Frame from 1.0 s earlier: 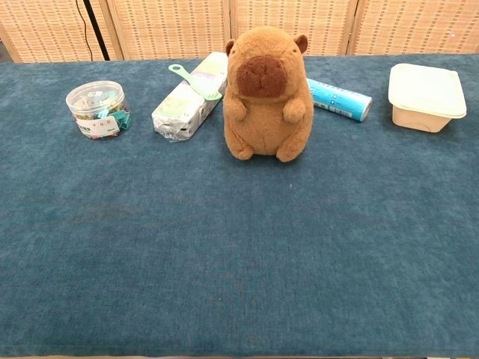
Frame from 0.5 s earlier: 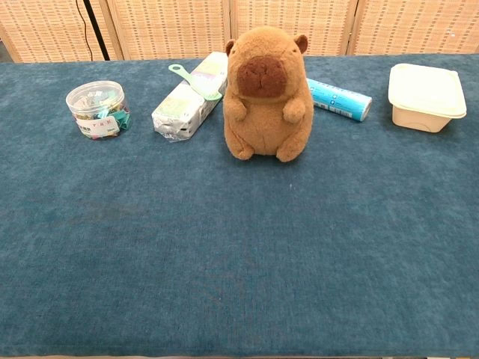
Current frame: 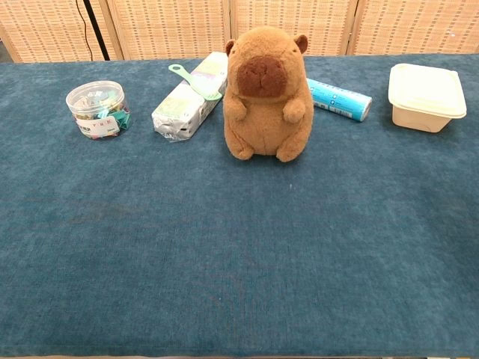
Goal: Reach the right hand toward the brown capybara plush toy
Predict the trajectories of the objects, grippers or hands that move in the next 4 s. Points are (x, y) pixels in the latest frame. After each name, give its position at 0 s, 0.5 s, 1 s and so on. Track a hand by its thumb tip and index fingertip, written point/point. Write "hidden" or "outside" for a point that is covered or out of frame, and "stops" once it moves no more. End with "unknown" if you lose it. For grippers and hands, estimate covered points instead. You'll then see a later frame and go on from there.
five-fingered robot hand: outside (394, 139)/(381, 87) (335, 132)/(331, 88) (295, 138)/(297, 101) (294, 136)/(298, 102) (293, 133)/(297, 100) (291, 130)/(296, 100) (293, 121)/(296, 99) (296, 112)/(297, 96)

